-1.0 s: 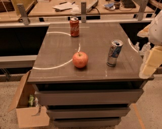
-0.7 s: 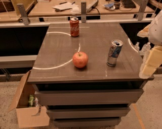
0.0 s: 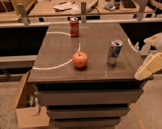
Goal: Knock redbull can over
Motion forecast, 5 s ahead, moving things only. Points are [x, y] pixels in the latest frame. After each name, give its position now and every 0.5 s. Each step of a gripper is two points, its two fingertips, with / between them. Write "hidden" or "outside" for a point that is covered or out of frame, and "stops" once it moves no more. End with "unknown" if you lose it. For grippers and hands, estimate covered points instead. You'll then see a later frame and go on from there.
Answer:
blue and silver Red Bull can: [114, 53] [114, 53] [114, 53] [114, 53] [114, 53] [114, 53] [114, 53] [114, 53] [112, 53] [114, 46] [114, 43]
robot gripper: [136, 78]/[144, 41] [132, 76]/[147, 46] [127, 69]/[148, 45] [123, 68]/[144, 44] [119, 67]/[140, 43] [114, 65]/[133, 45] [108, 64]/[125, 46] [105, 62]/[118, 47] [106, 55]/[112, 49] [108, 49]/[114, 40] [108, 48]/[113, 37]

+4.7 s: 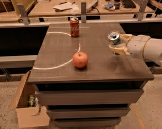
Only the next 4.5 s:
blue and silver Red Bull can: [115, 43] [114, 43] [111, 47] [109, 52] [108, 55] [109, 53] [111, 54] [112, 55] [112, 53] [111, 52]
robot gripper: [109, 46]/[114, 37] [108, 48]/[113, 37] [106, 53]/[109, 40] [105, 58]/[106, 45] [106, 60]/[105, 48] [107, 59]/[106, 47] [109, 63]/[107, 42] [110, 65]/[111, 34] [111, 60]/[119, 35] [112, 54]/[125, 36]

